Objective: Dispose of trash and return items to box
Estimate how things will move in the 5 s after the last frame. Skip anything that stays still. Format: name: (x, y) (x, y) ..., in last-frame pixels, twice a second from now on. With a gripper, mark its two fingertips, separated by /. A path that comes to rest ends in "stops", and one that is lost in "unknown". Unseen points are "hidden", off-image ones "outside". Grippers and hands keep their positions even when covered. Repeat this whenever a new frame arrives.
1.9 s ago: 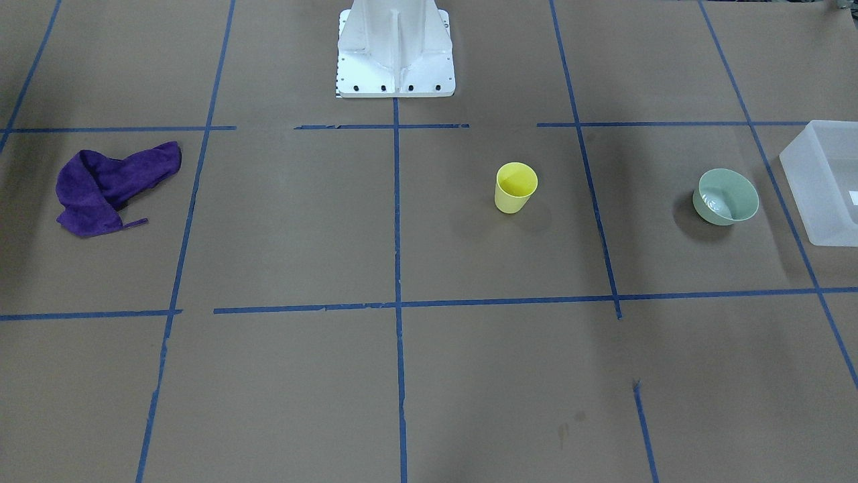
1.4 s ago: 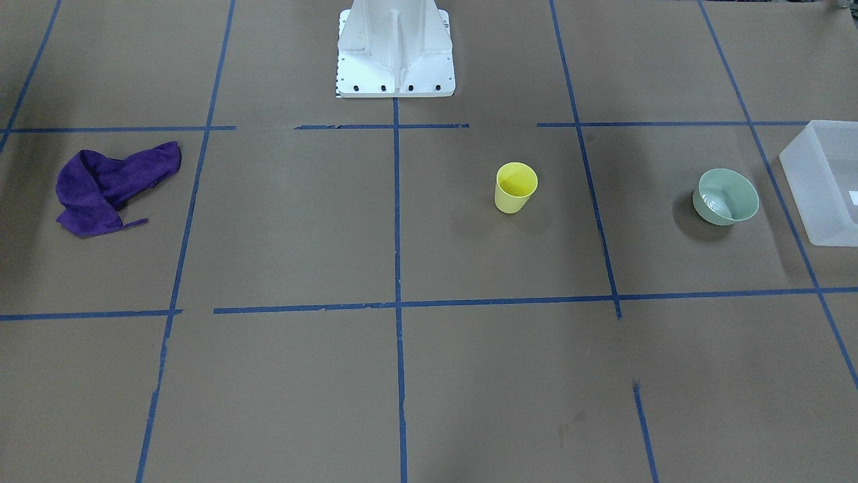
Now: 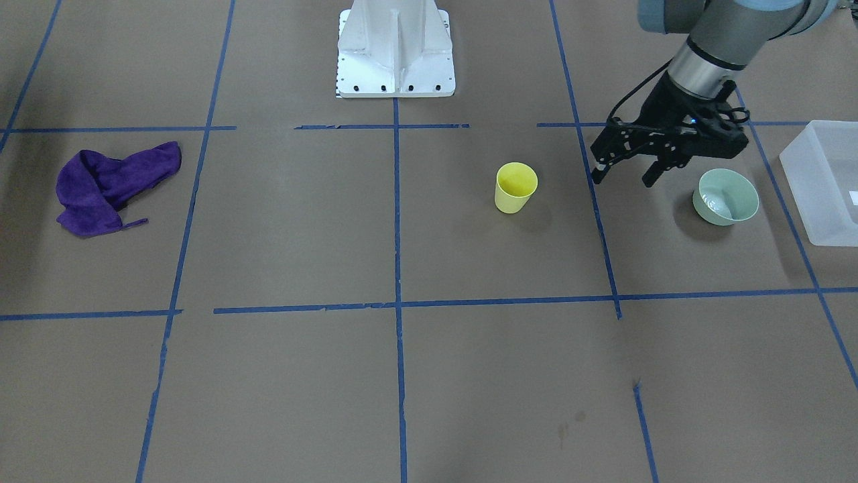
yellow cup: (515, 188) (515, 188) (515, 188) (516, 187) (517, 184) (518, 182) (554, 184) (622, 189) (690, 195) (767, 208) (812, 215)
robot's left gripper: (643, 185)/(596, 181) (584, 186)/(539, 186) (563, 184)/(520, 184) (555, 182)/(514, 181) (549, 186)/(520, 187) (532, 187)/(531, 187) (549, 176)/(548, 176) (611, 184)/(609, 184) (723, 198)/(720, 198) (819, 212)/(816, 212) outside
robot's right gripper: outside outside outside outside outside outside outside outside (68, 186)/(23, 181) (98, 173)/(52, 167) (100, 174)/(71, 170)

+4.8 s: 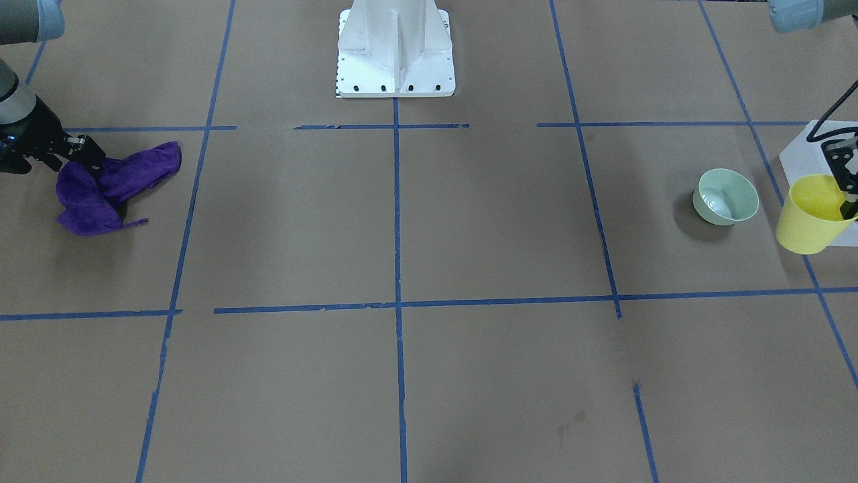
yellow cup: (812, 215) hidden hidden hidden hidden hidden hidden (850, 172) stops
purple cloth: (110, 186) (113, 187) (98, 186) (72, 182) (47, 179) (39, 185) (32, 192) (26, 199) (23, 199) (17, 202) (8, 208)
robot's left gripper: (850, 217)/(847, 217) outside outside outside outside outside outside outside outside/(853, 182) outside/(846, 177) outside
robot's right gripper: (102, 173)/(60, 168) (93, 172)/(86, 171) (76, 168)/(74, 168) (40, 154)/(39, 154) (1, 131)/outside outside outside outside outside outside outside

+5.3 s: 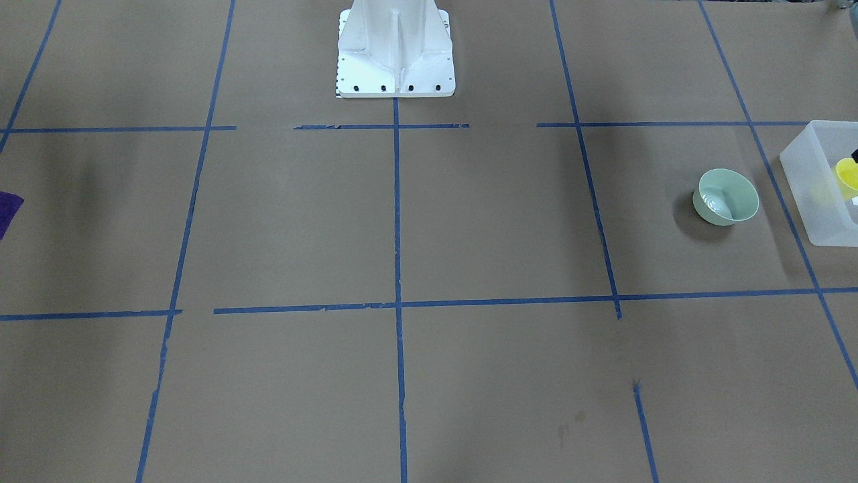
pale green bowl: (725, 197) (725, 197) (725, 197) (725, 197) (712, 191) (701, 175) (734, 170) (752, 168) hidden hidden hidden
robot's left gripper: outside/(855, 161) (810, 193)/(767, 184) (782, 199)/(743, 191) (766, 202)/(742, 197) (748, 205)/(747, 205) (723, 183)/(722, 182) (745, 176)/(744, 176) (816, 177)/(815, 177) outside outside outside

